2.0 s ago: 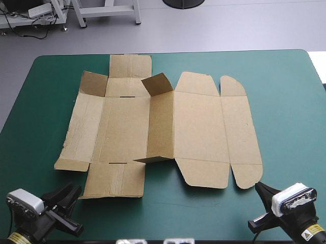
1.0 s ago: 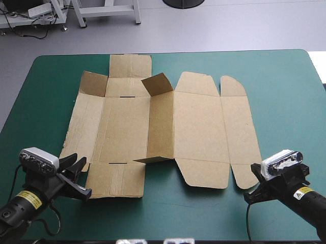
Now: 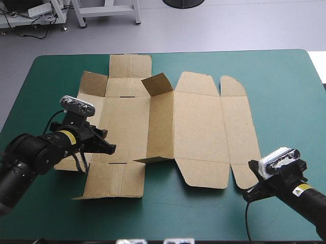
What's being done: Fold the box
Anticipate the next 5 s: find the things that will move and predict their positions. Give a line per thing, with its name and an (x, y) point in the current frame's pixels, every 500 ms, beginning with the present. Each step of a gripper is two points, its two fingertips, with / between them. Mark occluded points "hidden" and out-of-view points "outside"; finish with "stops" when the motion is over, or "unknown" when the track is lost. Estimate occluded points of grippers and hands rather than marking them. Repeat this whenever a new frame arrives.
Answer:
brown cardboard box: (158, 127) (158, 127) (158, 127) (158, 127) (158, 127) (163, 126) (165, 126) (167, 126) (158, 108) (170, 121) (158, 154)
left gripper: (95, 129)/(106, 132) (81, 122)/(88, 126) (70, 119)/(71, 123) (70, 124)/(71, 128) (76, 131)/(75, 134) (82, 134)/(80, 136) (89, 127)/(87, 129) (98, 130)/(95, 133) (90, 95)/(88, 97) (110, 82)/(108, 81) (132, 87)/(131, 84)
right gripper: (249, 162)/(252, 160) (247, 162)/(250, 160) (246, 163)/(249, 161) (244, 164)/(247, 162) (244, 163)/(247, 161) (244, 163)/(247, 161) (244, 163)/(247, 161) (245, 159)/(248, 156) (243, 158)/(246, 156) (248, 147)/(251, 144) (254, 122)/(258, 119)

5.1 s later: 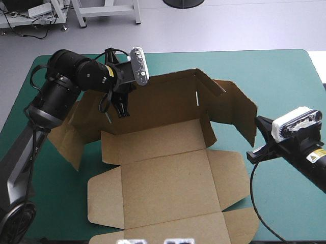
brown cardboard box: (157, 158) (170, 173) (167, 172) (164, 171) (160, 171) (157, 172) stops
left gripper: (134, 87)/(133, 84) (157, 116)/(157, 112) (156, 114)/(155, 110) (155, 112)/(154, 107) stops
right gripper: (255, 119)/(258, 116) (258, 103)/(262, 100) (245, 86)/(251, 82) (236, 85)/(242, 79) (231, 100)/(236, 94) (225, 115)/(230, 107) (220, 122)/(225, 112) (215, 129)/(221, 117) (210, 135)/(218, 121) (206, 141)/(215, 126) (202, 144)/(211, 129)

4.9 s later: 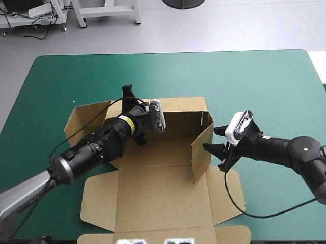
brown cardboard box: (156, 172) (156, 173) (157, 173) (160, 174) (165, 176) (169, 177) (180, 168) (185, 165) (187, 166) (190, 170) (195, 168)
left gripper: (153, 113)/(152, 108) (154, 115)/(153, 110) (155, 117)/(154, 112) (156, 123)/(152, 113) (158, 129)/(149, 113) (159, 136)/(146, 114) (141, 122)/(123, 99) (86, 84)/(94, 81) (59, 81)/(76, 84) (59, 89)/(75, 93) (61, 91)/(77, 94)
right gripper: (203, 146)/(212, 130) (199, 139)/(208, 127) (194, 131)/(205, 124) (196, 130)/(205, 124) (199, 131)/(206, 125) (202, 132)/(208, 126) (209, 118)/(213, 114) (217, 112)/(221, 108) (219, 112)/(223, 108) (220, 113)/(224, 109) (223, 111)/(228, 107)

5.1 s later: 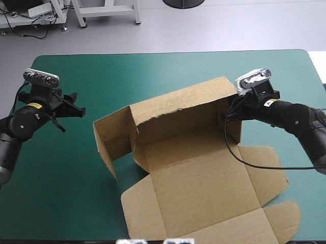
brown cardboard box: (196, 167) (197, 167) (196, 167) (194, 166) (194, 165) (195, 167) (196, 168) (196, 168) (193, 166) (191, 164) (188, 166)
left gripper: (61, 90)/(76, 94) (62, 92)/(76, 96) (57, 96)/(73, 100) (52, 99)/(69, 103) (48, 102)/(65, 106) stops
right gripper: (225, 110)/(229, 106) (226, 111)/(230, 107) (220, 106)/(224, 103) (214, 101)/(219, 98) (209, 98)/(215, 96) (209, 108)/(218, 106) (210, 119)/(222, 115) (212, 125)/(226, 122) (218, 125)/(229, 122) (223, 124)/(233, 122) (224, 128)/(233, 125)

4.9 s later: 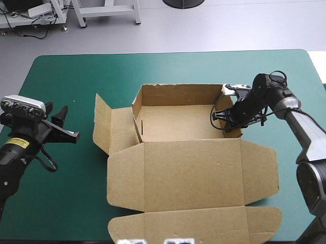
brown cardboard box: (187, 166) (193, 169) (194, 170) (190, 172) (185, 146) (197, 136) (206, 142) (206, 145) (196, 144) (187, 145) (179, 146)
left gripper: (51, 103)/(67, 106) (51, 103)/(67, 106) (51, 103)/(67, 106) (51, 103)/(67, 106) (53, 102)/(69, 105) (76, 104)/(89, 107) (123, 108)/(126, 112) (137, 104)/(138, 109) (136, 102)/(137, 106) (131, 99)/(135, 103) (127, 99)/(129, 103)
right gripper: (226, 128)/(234, 126) (215, 128)/(227, 125) (211, 111)/(225, 107) (210, 127)/(218, 125) (220, 96)/(226, 95) (235, 83)/(241, 82) (232, 88)/(239, 86) (221, 87)/(227, 85) (212, 86)/(218, 85) (207, 88)/(213, 87) (203, 89)/(209, 88)

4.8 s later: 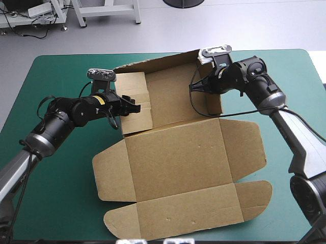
brown cardboard box: (180, 145) (177, 147) (172, 161) (174, 173) (168, 173) (162, 172) (159, 171) (160, 167) (161, 164) stops
left gripper: (128, 97)/(134, 101) (125, 103)/(119, 105) (126, 115)/(117, 117) (130, 129)/(122, 130) (131, 123)/(121, 127) (132, 116)/(120, 124) (126, 108)/(117, 117) (106, 99)/(109, 104) (86, 89)/(101, 91) (50, 126)/(74, 127) (22, 157)/(52, 159)
right gripper: (204, 89)/(210, 88) (202, 90)/(208, 89) (206, 111)/(213, 110) (207, 127)/(214, 126) (203, 128)/(211, 127) (200, 129)/(208, 127) (199, 126)/(207, 126) (202, 115)/(211, 121) (204, 104)/(215, 115) (202, 111)/(213, 114) (199, 116)/(210, 112)

